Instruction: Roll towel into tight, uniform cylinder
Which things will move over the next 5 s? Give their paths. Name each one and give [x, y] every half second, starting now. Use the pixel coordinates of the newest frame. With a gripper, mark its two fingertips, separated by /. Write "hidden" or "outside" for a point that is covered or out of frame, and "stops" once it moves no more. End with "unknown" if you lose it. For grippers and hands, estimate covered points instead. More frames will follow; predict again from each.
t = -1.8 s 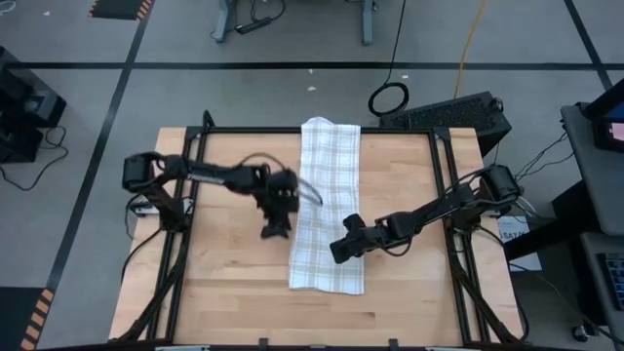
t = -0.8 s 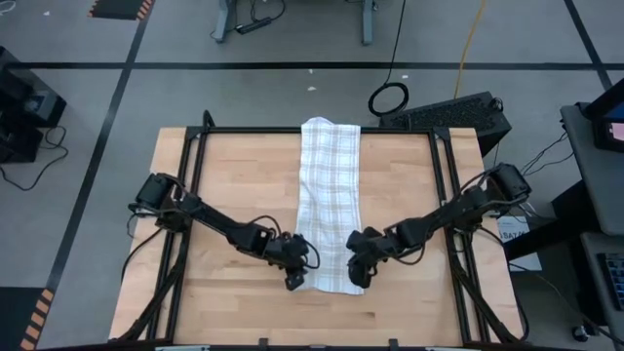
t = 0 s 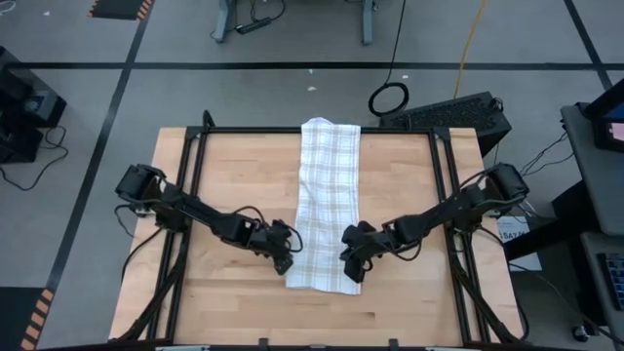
robot's left gripper: [288, 250]/[293, 257] [296, 265]/[300, 272] [296, 259]/[300, 267] [300, 252]/[303, 261] [305, 252]/[308, 263] [290, 276]/[290, 297] [282, 281]/[285, 300] [299, 253]/[299, 274] [318, 258]/[321, 279] [325, 268]/[328, 289] [319, 267]/[322, 287]
robot's right gripper: [341, 257]/[341, 256] [348, 263]/[348, 261] [350, 264]/[350, 262] [350, 261]/[351, 259] [370, 266]/[369, 264] [374, 278]/[370, 265] [368, 270]/[368, 250] [376, 269]/[369, 249] [367, 277]/[362, 256] [370, 285]/[366, 264] [383, 295]/[380, 274]

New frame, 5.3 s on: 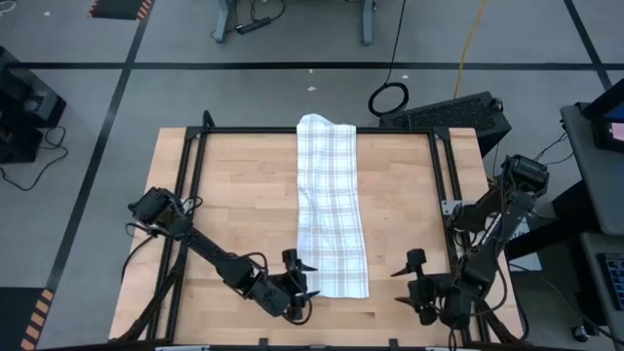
robot's left gripper: [318, 271]/[320, 292] [309, 275]/[308, 295] [306, 273]/[305, 293] [297, 273]/[295, 292] [296, 273]/[291, 295] [298, 279]/[294, 302] [297, 286]/[292, 307] [298, 283]/[294, 304] [297, 284]/[294, 304] [301, 287]/[298, 306] [305, 292]/[301, 305]
robot's right gripper: [395, 298]/[391, 276] [398, 298]/[393, 277] [389, 304]/[384, 284] [388, 300]/[382, 282] [384, 299]/[378, 282] [369, 302]/[363, 284] [365, 302]/[362, 288] [363, 302]/[361, 290] [363, 297]/[363, 296] [366, 295]/[366, 295] [366, 293]/[366, 293]

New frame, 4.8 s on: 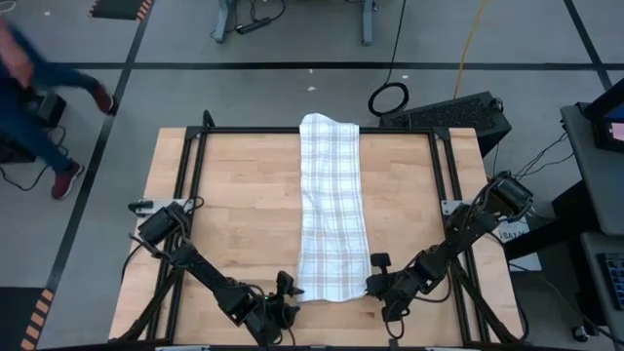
white plaid towel: [331, 211] [332, 211] [333, 210] [339, 207] [338, 212] [338, 206] [338, 209] [338, 212] [338, 217] [340, 228] [341, 226]
robot's left gripper: [304, 292]/[300, 308] [305, 292]/[302, 301] [304, 296]/[304, 296] [310, 290]/[310, 290] [313, 306]/[313, 307] [311, 289]/[311, 289] [307, 314]/[306, 315] [310, 297]/[310, 298] [308, 313]/[308, 314] [308, 320]/[308, 321] [311, 302]/[310, 303]
robot's right gripper: [366, 292]/[366, 292] [366, 293]/[366, 293] [369, 297]/[369, 297] [377, 293]/[377, 292] [380, 294]/[380, 294] [379, 289]/[379, 289] [383, 306]/[383, 306] [381, 300]/[380, 300] [381, 310]/[380, 310] [382, 315]/[381, 315] [380, 306]/[380, 306]

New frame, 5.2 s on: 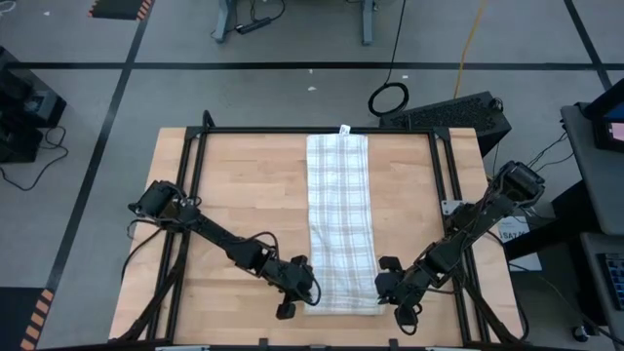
robot's left gripper: [311, 300]/[311, 301] [312, 297]/[312, 299] [312, 297]/[312, 298] [314, 290]/[314, 299] [305, 286]/[304, 298] [315, 297]/[314, 306] [311, 292]/[311, 293] [313, 293]/[313, 297] [317, 291]/[316, 307] [315, 291]/[314, 314] [309, 295]/[308, 320]
robot's right gripper: [379, 302]/[379, 302] [376, 294]/[376, 294] [381, 296]/[379, 283] [381, 301]/[380, 290] [376, 312]/[373, 296] [375, 312]/[372, 294] [375, 310]/[373, 295] [375, 313]/[373, 295] stops

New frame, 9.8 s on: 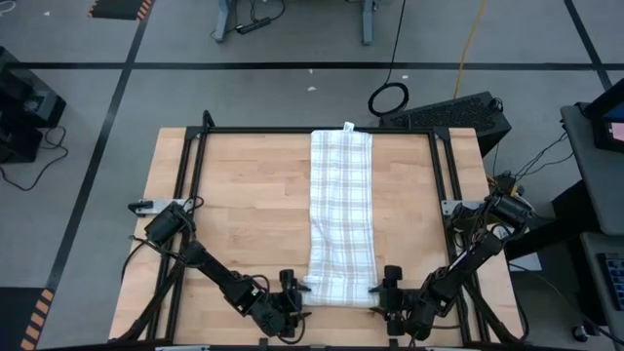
white plaid towel: [341, 220] [341, 221] [341, 221] [341, 221] [340, 224] [337, 228] [340, 233] stops
robot's left gripper: [311, 291]/[311, 313] [313, 289]/[313, 311] [313, 291]/[312, 313] [310, 293]/[310, 310] [309, 304]/[309, 305] [308, 312]/[308, 314] [308, 313]/[308, 315] [308, 308]/[308, 310] [308, 294]/[309, 296] stops
robot's right gripper: [369, 307]/[369, 291] [368, 302]/[368, 296] [368, 302]/[368, 297] [368, 301]/[368, 297] [370, 303]/[369, 299] [370, 310]/[370, 306] [374, 318]/[373, 314] [383, 317]/[381, 314] [376, 311]/[375, 302] [378, 331]/[374, 305] [369, 328]/[366, 303]

